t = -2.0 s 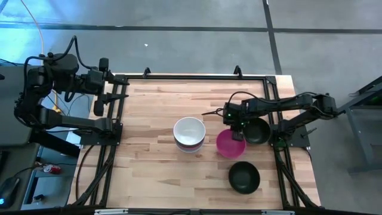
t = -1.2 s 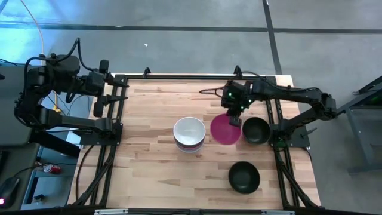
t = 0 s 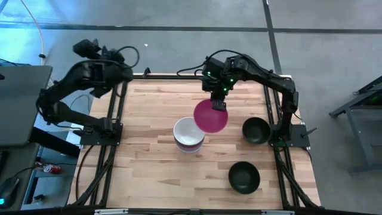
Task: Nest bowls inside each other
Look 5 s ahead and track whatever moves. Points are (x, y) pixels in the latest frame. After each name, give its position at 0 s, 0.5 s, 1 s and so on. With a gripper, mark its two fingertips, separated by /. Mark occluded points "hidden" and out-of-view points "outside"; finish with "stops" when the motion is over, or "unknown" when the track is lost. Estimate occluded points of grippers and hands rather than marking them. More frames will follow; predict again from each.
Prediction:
magenta bowl: (211, 116) (209, 118) (202, 120) (195, 122) (190, 123) (188, 124) (188, 126) (189, 129) (190, 132) stops
robot's left gripper: (94, 39)/(102, 45) (109, 42)/(115, 49) (106, 45)/(112, 52) (102, 49)/(108, 56) (117, 69)/(121, 78) (125, 83)/(126, 92) (125, 85)/(125, 94) (125, 87)/(125, 96) (121, 87)/(122, 97) (116, 87)/(117, 97) (116, 87)/(117, 97)
robot's right gripper: (211, 101)/(211, 101) (209, 103)/(209, 103) (203, 109)/(203, 109) (197, 107)/(197, 107) (193, 110)/(193, 110) (190, 109)/(190, 109) (191, 113)/(191, 113) (193, 115)/(193, 115) (193, 118)/(193, 118) (190, 118)/(190, 117) (204, 117)/(205, 113)

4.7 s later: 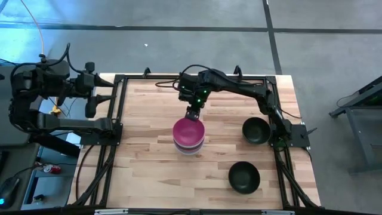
black bowl: (256, 131) (256, 131) (256, 131) (256, 131) (256, 131) (256, 131) (257, 132) (258, 133) (255, 132) (250, 130) (240, 123)
robot's left gripper: (117, 87)/(117, 96) (116, 87)/(116, 96) (116, 86)/(117, 95) (116, 86)/(116, 95) (116, 86)/(116, 95) (119, 86)/(120, 95) (123, 86)/(124, 95) (123, 86)/(124, 95) (126, 84)/(127, 93) stops
robot's right gripper: (189, 116)/(190, 114) (213, 113)/(214, 110) (234, 110)/(237, 107) (252, 120)/(255, 118) (255, 123)/(257, 120) (253, 119)/(255, 116) (252, 120)/(253, 117) (251, 121)/(252, 117) (253, 122)/(254, 119) (253, 119)/(253, 119) (246, 114)/(247, 114)

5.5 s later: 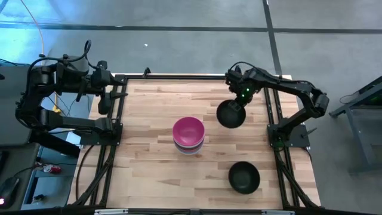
black bowl: (231, 114) (228, 110) (209, 113) (193, 125) (192, 127) (193, 128) (195, 129) (195, 131) (193, 132) (190, 134) (190, 134)
robot's left gripper: (127, 85)/(128, 94) (126, 86)/(127, 95) (126, 86)/(127, 95) (126, 87)/(127, 96) (131, 95)/(132, 104) stops
robot's right gripper: (240, 105)/(240, 105) (239, 104)/(239, 104) (220, 105)/(220, 105) (204, 116)/(204, 116) (202, 118)/(202, 118) (204, 119)/(204, 119) (206, 121)/(206, 121) (206, 121)/(206, 121) (205, 122)/(205, 122) (199, 124)/(201, 123) (200, 125)/(202, 122)

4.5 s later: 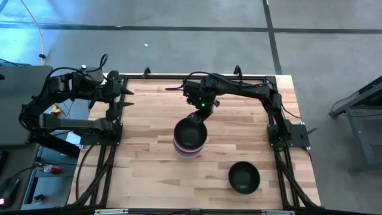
robot's left gripper: (133, 95)/(133, 104) (133, 95)/(133, 104) (132, 97)/(132, 106) (128, 98)/(127, 106) (125, 97)/(125, 106) (125, 96)/(126, 105) (125, 96)/(126, 105) (125, 96)/(126, 105) (125, 97)/(126, 105) (129, 100)/(130, 108) (130, 100)/(130, 108)
robot's right gripper: (199, 124)/(201, 123) (200, 125)/(202, 122) (203, 120)/(204, 118) (215, 142)/(215, 139) (244, 152)/(246, 148) (250, 160)/(251, 156) (249, 164)/(250, 161) (248, 164)/(249, 161) (252, 165)/(253, 162) stops

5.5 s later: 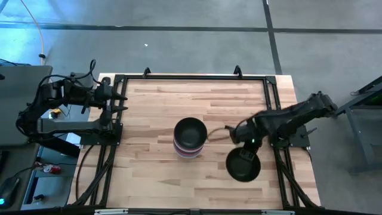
black bowl: (243, 165) (224, 144) (207, 132) (200, 129) (198, 128) (196, 128) (195, 130) stops
robot's left gripper: (128, 100)/(128, 108) (125, 100)/(126, 108) (122, 99)/(123, 108) (121, 100)/(121, 109) (119, 101)/(120, 109) stops
robot's right gripper: (250, 152)/(250, 152) (233, 130)/(233, 130) (212, 119)/(212, 119) (205, 116)/(205, 116) (203, 116)/(203, 116) (201, 115)/(201, 115) (199, 117)/(199, 117) (196, 118)/(196, 118) stops

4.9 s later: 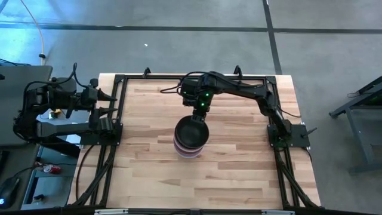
robot's left gripper: (118, 101)/(118, 109) (118, 101)/(118, 109) (118, 101)/(119, 110) (122, 104)/(123, 112) (122, 104)/(123, 112) (126, 102)/(125, 111) (151, 106)/(150, 114) (171, 114)/(168, 123) (171, 118)/(168, 128) (160, 114)/(157, 124) (160, 107)/(159, 117)
robot's right gripper: (197, 120)/(197, 120) (198, 120)/(198, 120) (198, 120)/(198, 120) (198, 120)/(198, 120) (198, 122)/(198, 119) (196, 120)/(197, 115) (193, 121)/(190, 114) (199, 118)/(196, 109) (234, 118)/(231, 109) (259, 118)/(257, 109) (266, 113)/(266, 105)

